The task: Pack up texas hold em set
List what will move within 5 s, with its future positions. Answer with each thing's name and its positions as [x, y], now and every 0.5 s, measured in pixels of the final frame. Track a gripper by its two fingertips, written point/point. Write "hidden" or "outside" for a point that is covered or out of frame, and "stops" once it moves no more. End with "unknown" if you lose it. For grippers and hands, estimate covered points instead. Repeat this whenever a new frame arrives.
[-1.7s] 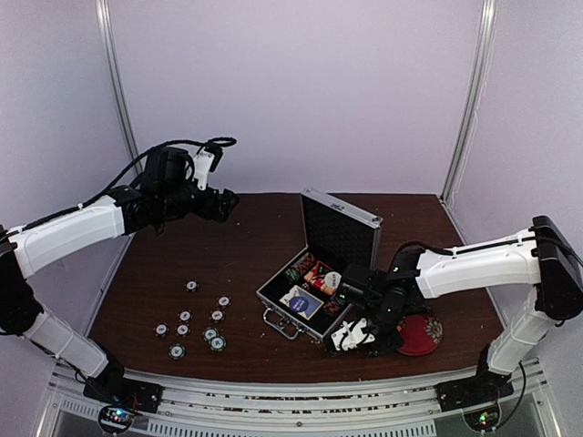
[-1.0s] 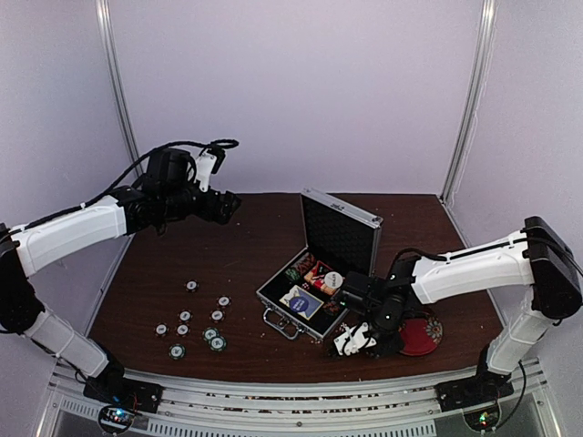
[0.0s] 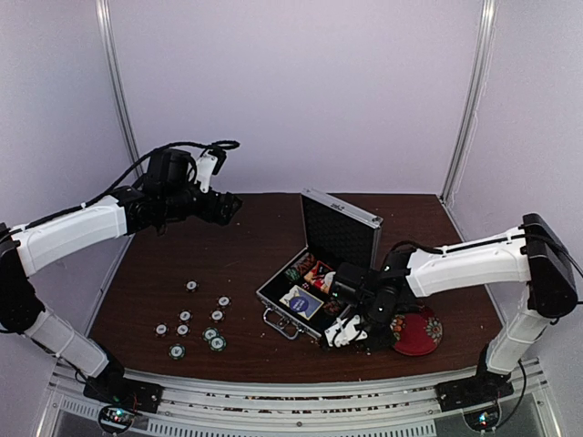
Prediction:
robot's right gripper: [363, 348]/[361, 342] [316, 297]/[316, 292] [312, 289]/[313, 284] [313, 290]/[315, 283] [312, 291]/[315, 283] [338, 312]/[338, 305] [357, 335]/[356, 325] [349, 334]/[348, 324] [343, 340]/[342, 329] [342, 338]/[341, 332] [324, 318]/[323, 312]

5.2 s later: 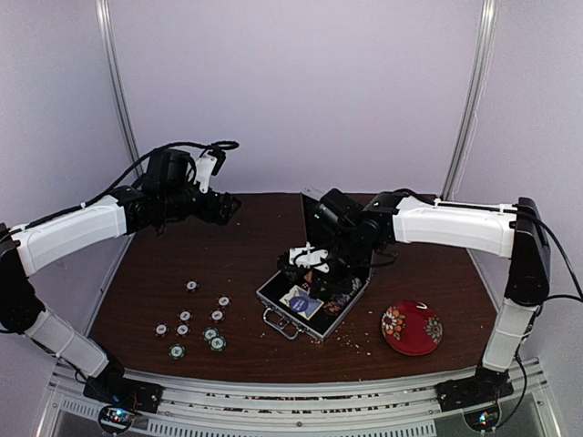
robot's left gripper: [210, 192]/[239, 204] [210, 193]/[239, 205] [210, 193]/[239, 205] [210, 193]/[239, 205] [202, 190]/[233, 201] [199, 200]/[219, 207] [201, 280]/[217, 291] [200, 298]/[218, 310] [208, 310]/[227, 325] [212, 310]/[225, 320] [209, 314]/[221, 323]
robot's right gripper: [314, 296]/[314, 291] [316, 295]/[317, 290] [318, 293]/[320, 288] [319, 295]/[321, 287] [315, 279]/[317, 271] [355, 240]/[356, 229] [390, 294]/[392, 284] [403, 273]/[409, 264] stops

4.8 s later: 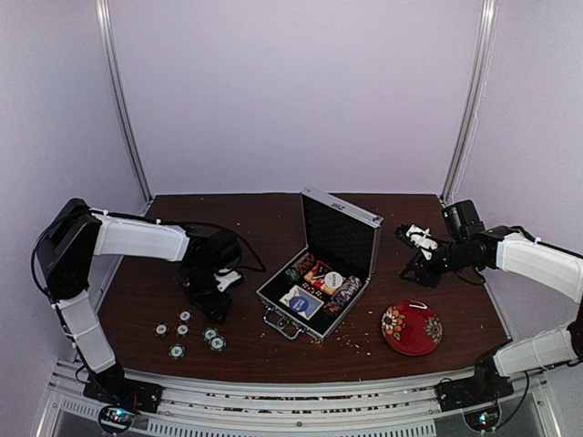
black and white poker chip: [219, 317] [224, 307] [229, 297] [227, 299] [226, 301] hidden hidden hidden [225, 302] [225, 303] hidden
robot's left gripper: [209, 312]/[222, 323] [215, 309]/[225, 317] [224, 296]/[233, 303] [218, 296]/[228, 303] [216, 298]/[228, 307] [215, 299]/[227, 308] [216, 300]/[227, 308] [216, 300]/[228, 309] [218, 301]/[228, 308] [229, 292]/[239, 299] [221, 299]/[231, 306]

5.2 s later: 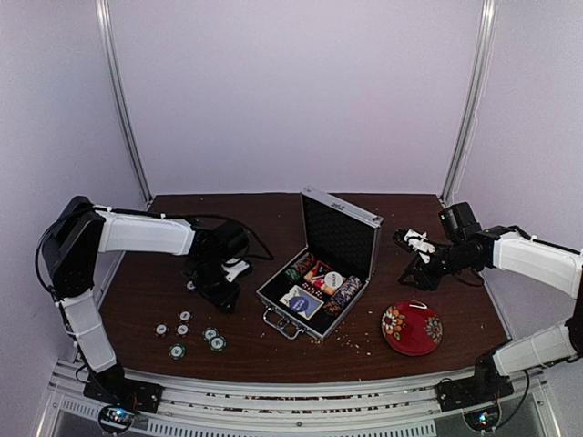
black and white poker chip: hidden hidden hidden hidden [236, 306] [268, 310] [303, 309] hidden hidden [327, 315] [327, 315]
black and white poker chip: hidden hidden hidden hidden [236, 308] [268, 312] [303, 310] hidden hidden [325, 316] [325, 316]
robot's left gripper: [220, 304]/[230, 311] [218, 302]/[229, 311] [215, 299]/[231, 310] [218, 300]/[231, 309] [233, 307]/[242, 314] [257, 305]/[265, 313] [313, 308]/[321, 315] [323, 307]/[331, 314] [323, 303]/[336, 312] [314, 293]/[328, 305] [233, 258]/[253, 268]

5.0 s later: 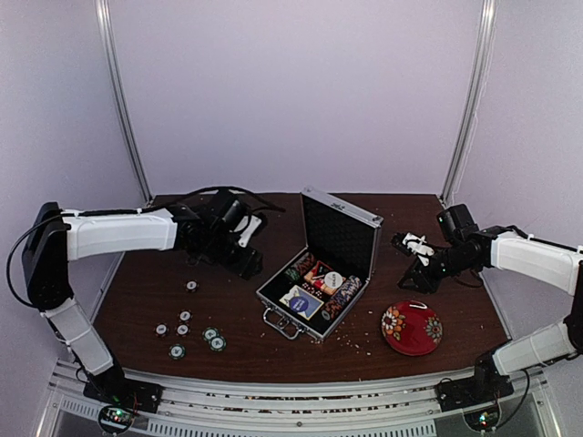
black and white poker chip: [191, 286] [191, 286] [191, 286] hidden hidden hidden hidden [242, 310] stops
black and white poker chip: [185, 317] [185, 317] [185, 317] [185, 317] [185, 317] [185, 317] [185, 317] [185, 317] [191, 315] [207, 311] [224, 307]
robot's left gripper: [243, 260]/[261, 270] [180, 262]/[204, 270] [181, 281]/[201, 287] [185, 286]/[202, 291] [205, 294]/[217, 300] [239, 322]/[249, 333] [226, 304]/[241, 317] [176, 301]/[197, 311] [172, 313]/[191, 322] [182, 315]/[194, 321] [216, 303]/[228, 309]

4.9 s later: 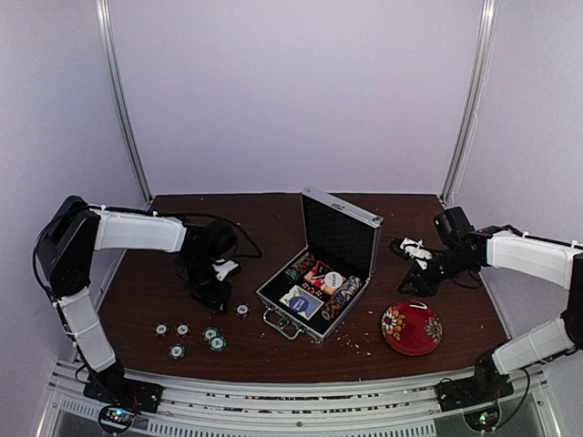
black and white poker chip: [242, 310] [242, 310] [242, 310] hidden hidden hidden hidden [261, 286] [303, 300] hidden hidden
black and white poker chip: [221, 307] [242, 305] [244, 307] hidden hidden hidden hidden [261, 284] [303, 298] hidden hidden
robot's left gripper: [212, 306]/[223, 312] [238, 304]/[250, 309] [234, 306]/[245, 312] [237, 305]/[255, 316] [234, 304]/[251, 315] [238, 308]/[250, 317] [234, 309]/[245, 317] [250, 284]/[260, 292] [306, 292]/[315, 301] [316, 310]/[325, 319] [318, 309]/[330, 320]

